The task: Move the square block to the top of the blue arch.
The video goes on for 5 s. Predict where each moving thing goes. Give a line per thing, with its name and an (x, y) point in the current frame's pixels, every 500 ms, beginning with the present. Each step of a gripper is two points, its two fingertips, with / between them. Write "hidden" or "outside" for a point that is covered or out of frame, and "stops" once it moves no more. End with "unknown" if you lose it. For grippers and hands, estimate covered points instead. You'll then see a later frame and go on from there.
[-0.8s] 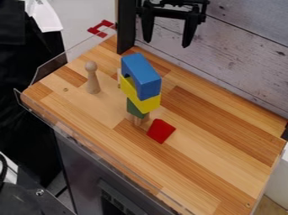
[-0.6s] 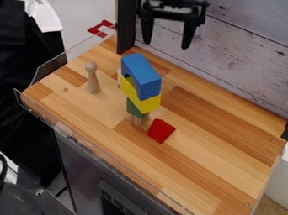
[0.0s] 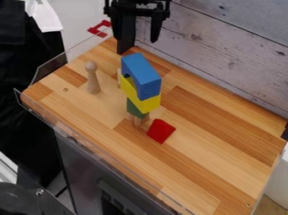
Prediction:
square wooden block with hole: (129, 78) (129, 78) (129, 78) (129, 78) (129, 78) (129, 78) (129, 78) (128, 66) (131, 10) (128, 3) (127, 25)
black robot gripper: (117, 39)/(153, 42) (113, 57)/(148, 59) (110, 70)/(144, 70) (106, 76)/(140, 76) (112, 83)/(145, 83) (114, 86)/(147, 86) (114, 87)/(145, 86) (113, 75)/(144, 75) (115, 21)/(148, 20) (108, 14)/(147, 13) (107, 37)/(148, 34)

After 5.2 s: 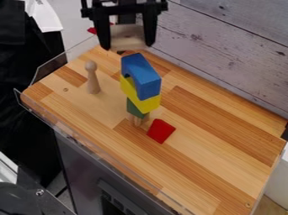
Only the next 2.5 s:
square wooden block with hole: (127, 37) (142, 55) (144, 62) (142, 63) (139, 64) (139, 65)
black robot gripper: (107, 49)/(149, 46) (120, 68)/(165, 66) (122, 75)/(166, 73) (119, 76)/(163, 75) (117, 75)/(162, 74) (118, 67)/(165, 66)

